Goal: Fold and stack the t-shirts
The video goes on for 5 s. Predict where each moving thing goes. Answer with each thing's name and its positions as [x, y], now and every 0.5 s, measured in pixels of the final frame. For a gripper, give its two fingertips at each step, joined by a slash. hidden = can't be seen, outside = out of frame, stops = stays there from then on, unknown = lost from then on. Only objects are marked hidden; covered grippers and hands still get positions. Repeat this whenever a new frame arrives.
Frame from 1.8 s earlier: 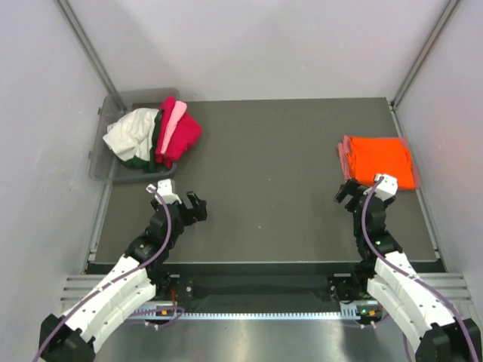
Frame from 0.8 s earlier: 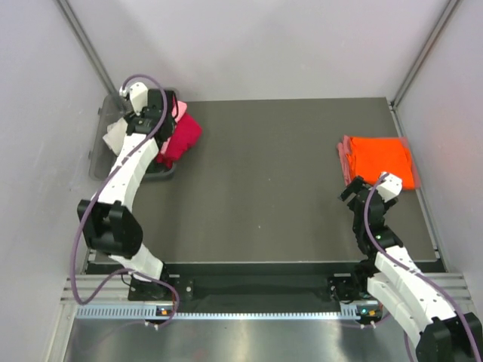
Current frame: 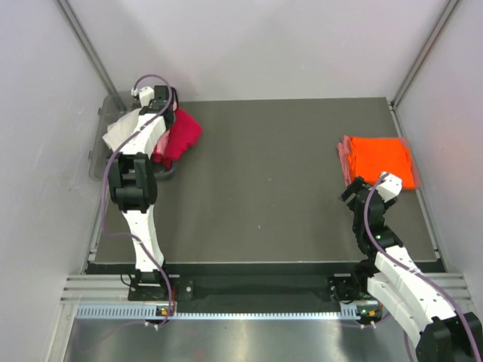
crimson t-shirt: [162, 132] [146, 138] [132, 148] [128, 152] [127, 150] [127, 149] [127, 149] [128, 144] [132, 136] [144, 128] [220, 134]
light pink t-shirt: [168, 130] [155, 123] [142, 138] [141, 151] [141, 152] [140, 152] [140, 152] [146, 150] [151, 151] [150, 155] [148, 154]
green and white t-shirt: [133, 139] [123, 145] [113, 154] [108, 159] stops
robot's left gripper: [155, 132]/[155, 132] [136, 112]/[136, 112] [101, 120]/[102, 119] [134, 141]/[142, 134] [116, 135]/[129, 123] [105, 141]/[120, 126] [113, 152]/[126, 140] [122, 153]/[122, 153] [90, 94]/[90, 94] [89, 69]/[89, 69] [225, 106]/[225, 106]

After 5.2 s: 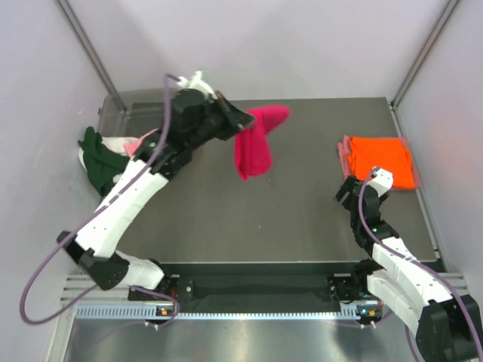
crimson t-shirt: [257, 139] [260, 202] [260, 201] [260, 201] [260, 201] [260, 201] [260, 201] [260, 201] [260, 201] [261, 201] [271, 187]
robot's left gripper: [253, 117]/[253, 117] [232, 169]/[253, 159] [208, 185]/[232, 181] [207, 189]/[229, 188] [221, 197]/[240, 199] [237, 212]/[252, 214] [239, 222]/[251, 221] [249, 223]/[249, 223] [239, 223]/[254, 222] [245, 224]/[245, 224] [253, 136]/[253, 136]
robot's right gripper: [343, 187]/[363, 196] [340, 183]/[364, 193] [333, 183]/[357, 192] [289, 199]/[303, 196] [276, 211]/[291, 206] [295, 219]/[307, 218] [295, 217]/[298, 217] [298, 210]/[298, 210] [295, 213]/[304, 213] [299, 212]/[299, 212] [314, 137]/[314, 137]

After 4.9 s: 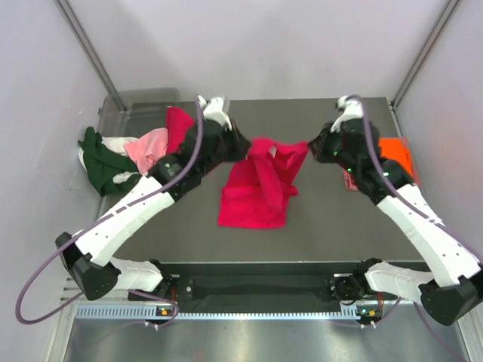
crimson t-shirt: [260, 185] [343, 205] [295, 163] [268, 214] [266, 215] [265, 215] [261, 210] [258, 204] [255, 201] [259, 198] [263, 196]
robot's left gripper: [251, 144]/[251, 144] [340, 177]/[340, 177] [238, 128]/[238, 128] [207, 183]/[207, 183] [190, 183]/[190, 183] [185, 184]/[185, 184] [180, 192]/[180, 192] [170, 189]/[170, 189] [170, 190]/[170, 190] [170, 192]/[170, 192] [173, 194]/[173, 194]
robot's right gripper: [310, 144]/[310, 144] [426, 129]/[426, 129] [320, 80]/[320, 80] [262, 171]/[274, 167] [298, 228]/[314, 225] [304, 234]/[304, 234] [315, 159]/[326, 161] [320, 195]/[335, 196] [320, 215]/[330, 218] [324, 215]/[324, 215] [323, 130]/[325, 131]

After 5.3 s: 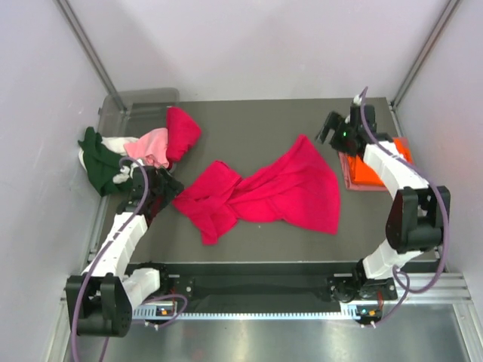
crimson t-shirt: [266, 194] [266, 194] [266, 194] [266, 194] [266, 194] [267, 193] [267, 193] [266, 191] [266, 190] [251, 178] [236, 146]
robot's left gripper: [168, 198]/[182, 186] [168, 205]/[183, 192] [209, 226]/[224, 223] [212, 230]/[226, 231] [214, 239]/[215, 239] [208, 229]/[208, 229] [195, 215]/[195, 215] [190, 212]/[190, 212] [187, 199]/[187, 199] [187, 163]/[187, 163] [128, 72]/[128, 72]
robot's right gripper: [317, 140]/[338, 149] [326, 192]/[346, 202] [318, 205]/[338, 212] [319, 207]/[339, 214] [320, 210]/[340, 217] [322, 221]/[339, 227] [327, 225]/[340, 231] [332, 227]/[332, 227] [335, 215]/[335, 215] [326, 174]/[326, 174] [334, 104]/[334, 104]

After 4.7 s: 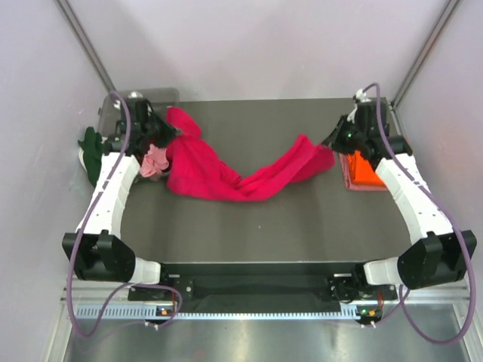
crimson t-shirt: [241, 170] [230, 125] [208, 221] [248, 189] [234, 93] [249, 112] [260, 144] [265, 165] stops
robot's left gripper: [180, 132]/[180, 132] [97, 79]/[97, 79] [14, 122]/[14, 122] [153, 80]/[153, 80] outside [179, 75]/[179, 75] [171, 127]/[171, 127] [168, 175]/[168, 175] [162, 185]/[162, 185] [170, 168]/[170, 168] [176, 149]/[176, 149]
robot's right gripper: [324, 144]/[324, 144] [348, 110]/[348, 110] [408, 149]/[408, 149] [353, 117]/[353, 117] [362, 54]/[362, 54] [348, 125]/[348, 125] [353, 162]/[353, 162] [367, 187]/[367, 187] [362, 200]/[362, 200] [356, 193]/[356, 193] [356, 186]/[356, 186]

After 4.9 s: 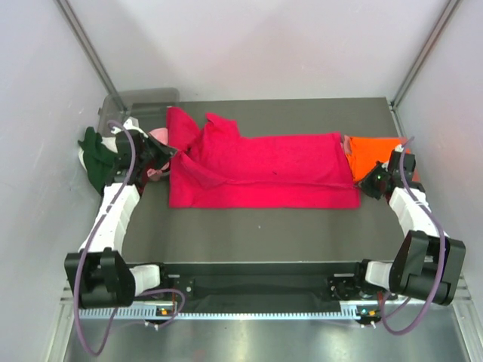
crimson t-shirt: [263, 167] [263, 167] [264, 167] [264, 167] [264, 167] [264, 167] [268, 169] [269, 169] [269, 170] [269, 166] [261, 148]
robot's left gripper: [175, 150]/[175, 150] [184, 141]/[184, 141] [183, 142]/[194, 133] [162, 154]/[181, 140] [164, 192]/[183, 175] [166, 206]/[185, 188] [182, 221]/[195, 205] [184, 216]/[191, 202] [181, 207]/[184, 200] [177, 192]/[177, 192] [161, 146]/[161, 146]
robot's right gripper: [356, 186]/[356, 186] [355, 184]/[355, 184] [349, 173]/[362, 183] [355, 184]/[369, 194] [350, 201]/[358, 210] [352, 199]/[356, 206] [360, 203]/[360, 203] [364, 204]/[364, 204] [363, 205]/[363, 205] [362, 207]/[362, 207] [376, 150]/[376, 150]

